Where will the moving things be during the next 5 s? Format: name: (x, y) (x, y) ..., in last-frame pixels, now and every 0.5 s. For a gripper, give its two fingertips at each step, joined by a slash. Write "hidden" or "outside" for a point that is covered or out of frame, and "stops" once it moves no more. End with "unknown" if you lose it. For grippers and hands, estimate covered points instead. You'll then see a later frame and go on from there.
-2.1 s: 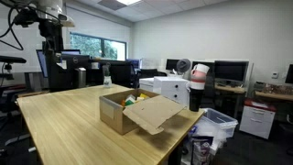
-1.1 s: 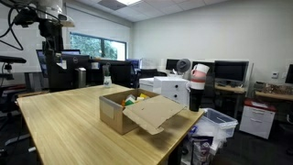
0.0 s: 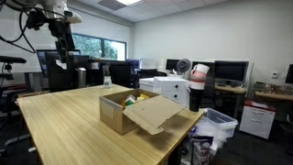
gripper: (70, 61)/(64, 63) (85, 64)/(81, 67) (93, 68)/(90, 73) (98, 73)/(95, 77) (105, 82)/(100, 85) (110, 87)/(103, 89) (110, 91)/(103, 93) (110, 95)/(105, 96) (110, 96)/(108, 96) (117, 94)/(116, 95) (119, 93)/(119, 93)

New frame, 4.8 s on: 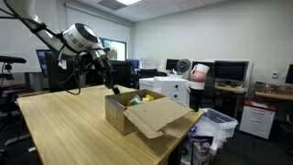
cardboard box: (141, 112) (140, 112) (140, 113) (140, 113) (140, 113) (140, 113) (140, 113) (140, 113) (138, 111) (137, 104) (132, 98)
gripper: (118, 93)/(118, 94) (119, 92)/(119, 92) (115, 91)/(114, 94) (112, 90)/(107, 95) (112, 92)/(105, 98) (111, 94)/(104, 99) (112, 101)/(105, 104) (113, 106)/(108, 108) (114, 105)/(113, 106) (115, 104)/(115, 105) (109, 106)/(109, 107)

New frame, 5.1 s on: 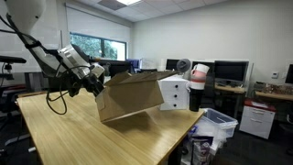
cardboard box: (131, 97) (128, 94) (128, 91) (128, 88) (128, 86) (127, 103) (119, 117) (118, 119) stops
gripper: (108, 106)/(108, 108) (106, 107)/(106, 108) (106, 108)/(106, 109) (108, 107)/(108, 109) (107, 108)/(107, 110) (105, 101)/(106, 112) (99, 99)/(98, 113) (95, 95)/(93, 109) (97, 90)/(96, 101) (101, 90)/(100, 99) (100, 92)/(98, 97)

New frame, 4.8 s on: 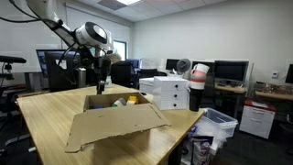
cardboard box: (118, 120) (118, 120) (118, 120) (118, 118) (118, 115) (113, 109) (108, 102) (104, 94) (97, 90) (92, 86) (92, 86)
gripper: (101, 91)/(99, 98) (99, 94)/(98, 97) (98, 96)/(98, 97) (97, 96)/(97, 96) (95, 96)/(95, 96) (89, 96)/(89, 97) (85, 97)/(85, 98) (80, 101)/(80, 102) (74, 107)/(74, 107) (71, 109)/(71, 109) (75, 107)/(75, 107)

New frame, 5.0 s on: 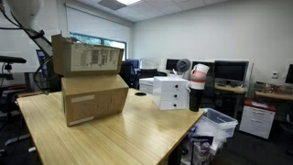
cardboard box: (92, 86) (94, 87) (95, 88) (96, 89) (98, 90) (103, 90) (106, 91) stops
gripper: (75, 107)/(75, 107) (78, 110)/(79, 110) (82, 111)/(82, 111) (83, 111)/(83, 111) (84, 111)/(84, 111) (90, 111)/(90, 111) (96, 110)/(96, 111) (96, 106)/(97, 109) (93, 97)/(94, 101) (85, 87)/(84, 91) (73, 73)/(68, 75)

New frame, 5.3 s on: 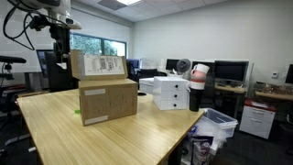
cardboard box: (106, 92) (107, 101) stops
gripper: (65, 63)/(60, 64) (62, 56)/(58, 55) (77, 61)/(77, 59) (87, 71)/(89, 70) (91, 75)/(95, 75) (90, 81)/(93, 82) (89, 82)/(91, 83) (86, 85)/(87, 85) (81, 91)/(81, 91) (79, 92)/(79, 92) (82, 79)/(83, 80)

